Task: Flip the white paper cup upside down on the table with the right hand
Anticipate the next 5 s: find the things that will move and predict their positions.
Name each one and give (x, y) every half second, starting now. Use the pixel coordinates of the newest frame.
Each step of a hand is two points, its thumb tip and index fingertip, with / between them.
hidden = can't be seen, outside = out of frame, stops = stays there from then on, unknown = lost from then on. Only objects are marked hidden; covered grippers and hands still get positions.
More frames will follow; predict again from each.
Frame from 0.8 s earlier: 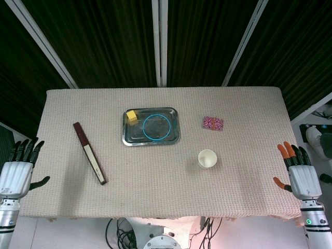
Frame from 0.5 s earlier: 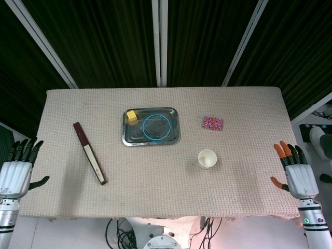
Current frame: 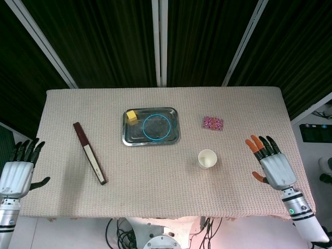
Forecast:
white paper cup: (207, 159) hidden hidden hidden (205, 160) (205, 162) (209, 166) (211, 168) (211, 168) hidden hidden
right robot hand: (253, 173)/(246, 141) (223, 170)/(209, 147) (204, 168)/(186, 150) (205, 166)/(191, 153) (208, 167)/(197, 154) (209, 168)/(204, 154) (211, 175)/(209, 147) (214, 177)/(202, 146) (210, 175)/(191, 151) (208, 174)/(187, 154) (206, 174)/(188, 153)

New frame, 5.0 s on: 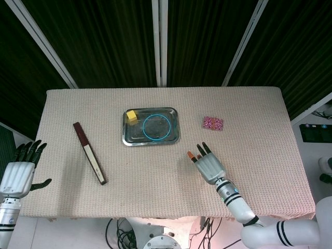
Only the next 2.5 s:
white paper cup: hidden (206, 165) (206, 158) (209, 160) (211, 165) (211, 165)
right robot hand: (206, 174)/(188, 153) (202, 174)/(191, 153) (203, 163)/(204, 132) (206, 164)/(210, 132) (213, 172)/(215, 138) (237, 173)/(239, 140)

